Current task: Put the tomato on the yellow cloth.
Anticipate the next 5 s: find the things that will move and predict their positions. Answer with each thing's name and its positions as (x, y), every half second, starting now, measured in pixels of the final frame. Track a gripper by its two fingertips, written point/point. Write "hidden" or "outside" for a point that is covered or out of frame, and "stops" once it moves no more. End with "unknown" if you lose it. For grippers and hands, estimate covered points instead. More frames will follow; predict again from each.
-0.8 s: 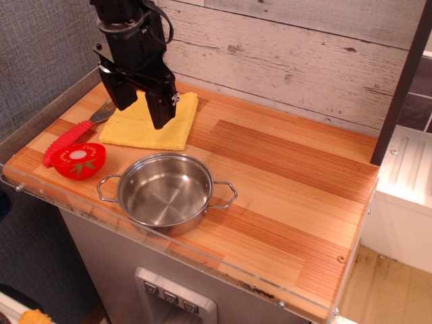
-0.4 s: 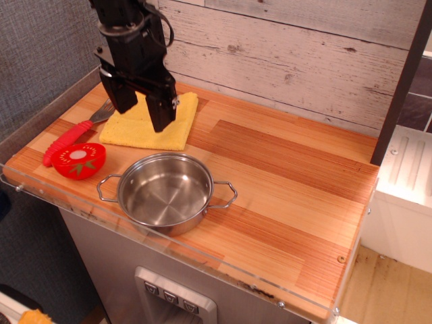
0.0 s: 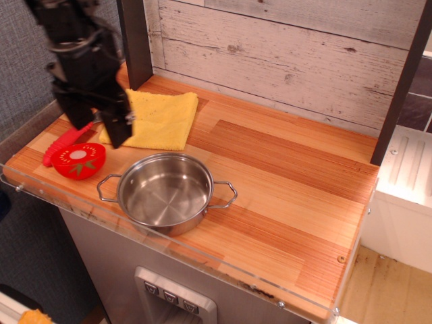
red toy tomato half: (79, 161) (79, 161) (79, 161) (78, 157) (77, 154) (89, 133) (113, 98) (133, 100) (142, 107) (150, 112) (158, 114)
black robot gripper: (83, 125)/(121, 143) (71, 136)/(107, 154) (59, 146)/(94, 164) (62, 155)/(96, 174) (65, 159)/(96, 177) (79, 138)/(107, 155) (102, 103)/(132, 119) (122, 105)/(149, 120) (129, 113)/(157, 127) (122, 105)/(154, 118) (108, 91)/(143, 106)

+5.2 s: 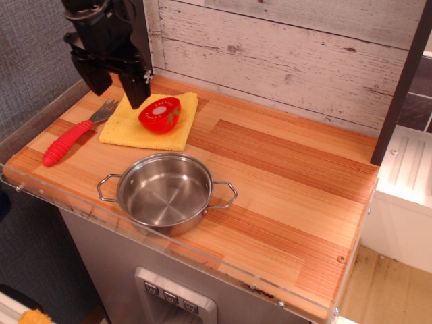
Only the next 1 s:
black robot gripper: (103, 90)/(138, 105) (85, 115)/(124, 130) (80, 122)/(119, 136)

